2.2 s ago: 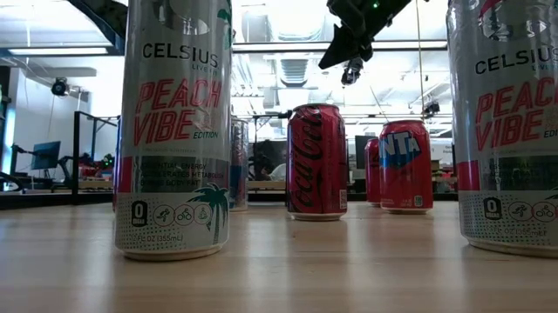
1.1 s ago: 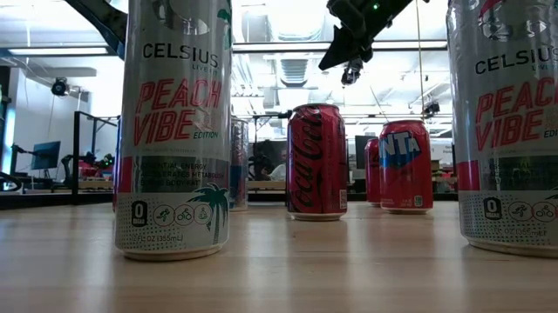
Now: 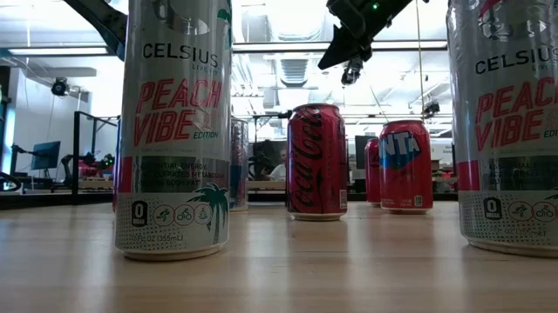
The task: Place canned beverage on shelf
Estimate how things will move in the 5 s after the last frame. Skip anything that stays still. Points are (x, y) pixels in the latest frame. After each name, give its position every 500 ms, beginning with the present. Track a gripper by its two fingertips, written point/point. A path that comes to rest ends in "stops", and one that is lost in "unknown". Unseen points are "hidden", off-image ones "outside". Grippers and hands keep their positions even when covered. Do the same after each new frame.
red Fanta can: (405, 167) (405, 167) (405, 167) (405, 167) (405, 167) (405, 167) (405, 167) (405, 167) (405, 167) (405, 167) (381, 129)
robot's left gripper: (223, 137)/(223, 137) (223, 115)/(223, 115) (215, 69)/(215, 69) (205, 32)/(205, 32) (206, 28)/(206, 28) (210, 15)/(210, 15) stops
robot's right gripper: (319, 68)/(319, 68) (315, 56)/(315, 56) (313, 30)/(313, 31) (322, 15)/(322, 15) (365, 45)/(365, 45) (439, 89)/(439, 89) (425, 87)/(432, 91) (400, 96)/(421, 106) (395, 131)/(421, 134) (401, 153)/(420, 151) (380, 117)/(400, 119)

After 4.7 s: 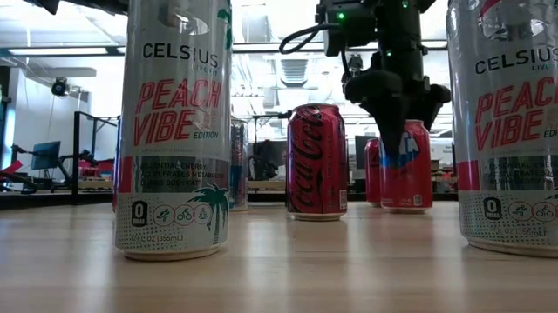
red Fanta can: (405, 167) (364, 103) (315, 71) (269, 50) (266, 68) (270, 56) (274, 50) (279, 50) (277, 46) (268, 45) hidden
robot's left gripper: (211, 15)/(211, 15) (211, 17)/(211, 17) (209, 18)/(209, 18) (196, 19)/(196, 19) (197, 30)/(197, 30) (210, 25)/(210, 24) (239, 43)/(246, 34) (265, 58)/(277, 52) (276, 60)/(287, 57) (267, 60)/(279, 58) (235, 29)/(243, 19)
robot's right gripper: (399, 150)/(419, 149) (357, 87)/(377, 93) (301, 19)/(317, 32) (267, 35)/(281, 49) (266, 57)/(279, 66) (269, 43)/(279, 54) (278, 33)/(287, 44) (283, 32)/(291, 43) (282, 29)/(290, 41) (284, 13)/(295, 30) outside/(312, 8)

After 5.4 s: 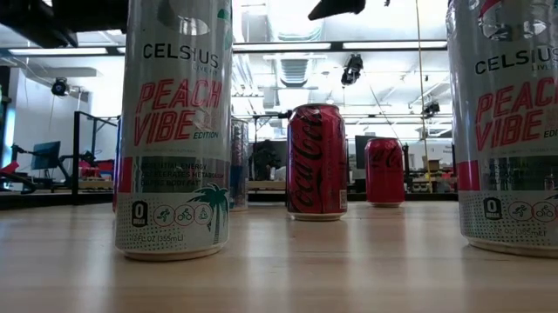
red Fanta can: hidden (216, 8) (241, 7) (256, 10) (262, 15) (268, 19) (276, 27) (276, 31) (277, 33) (277, 36) (269, 39)
robot's left gripper: (216, 9)/outside (224, 12)/outside (248, 18)/(252, 1) (268, 21)/(275, 2) (266, 19)/outside (259, 17)/outside outside (271, 2)/outside (273, 5)/outside stops
robot's right gripper: outside/(306, 19) outside/(271, 2) outside outside outside/(257, 3) outside/(264, 4) (261, 3)/(268, 20) (261, 4)/(268, 21) (261, 5)/(268, 22) (260, 10)/(267, 26) (259, 6)/(268, 29)

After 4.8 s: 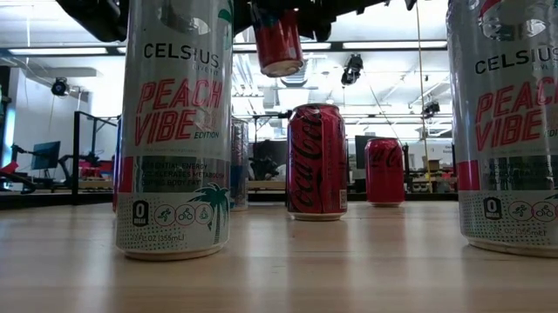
red Fanta can: (277, 37) (257, 43) hidden hidden hidden hidden hidden hidden hidden hidden hidden
robot's left gripper: (273, 6)/outside (254, 18)/(263, 2) (208, 53)/(220, 46) (186, 87)/(202, 83) (186, 108)/(200, 105) (179, 120)/(194, 117) (179, 128)/(195, 126) (179, 129)/(195, 127) (179, 120)/(195, 117) (190, 105)/(198, 101) (190, 116)/(190, 116)
robot's right gripper: (258, 5)/(267, 27) (264, 3)/(276, 26) (271, 3)/(284, 25) stops

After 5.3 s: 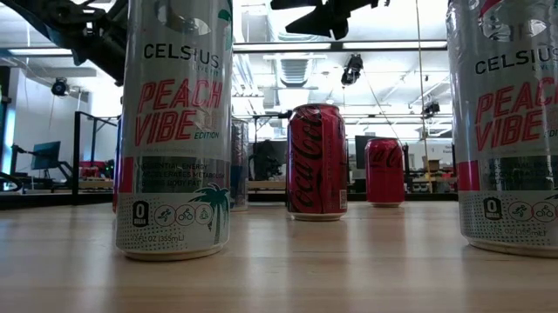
robot's left gripper: (186, 123)/(186, 123) (181, 126)/(181, 126) (169, 125)/(169, 125) (173, 117)/(173, 117) (192, 102)/(192, 102) (196, 114)/(196, 114) (189, 125)/(189, 125) (177, 132)/(177, 132) (189, 108)/(189, 108) (166, 134)/(166, 134) (165, 143)/(165, 143)

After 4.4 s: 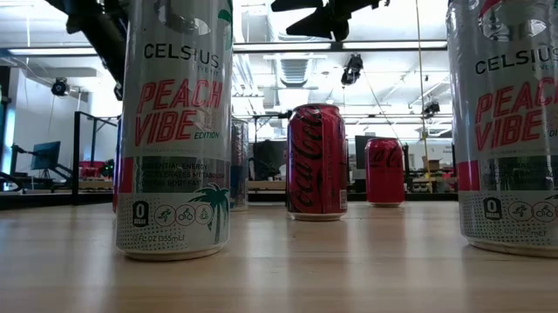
robot's left gripper: (164, 130)/(164, 130) (166, 141)/(166, 141) (162, 144)/(162, 144) (185, 122)/(185, 122) (178, 139)/(178, 139) (168, 144)/(168, 144) (164, 138)/(164, 138) (184, 113)/(184, 113) (185, 117)/(185, 117) (176, 133)/(176, 133) (173, 138)/(173, 138)
robot's right gripper: (273, 10)/(285, 32) (273, 10)/(285, 32) (274, 15)/(286, 36) (274, 16)/(286, 36) (274, 15)/(286, 36) (274, 16)/(286, 37) (276, 20)/(287, 41) stops

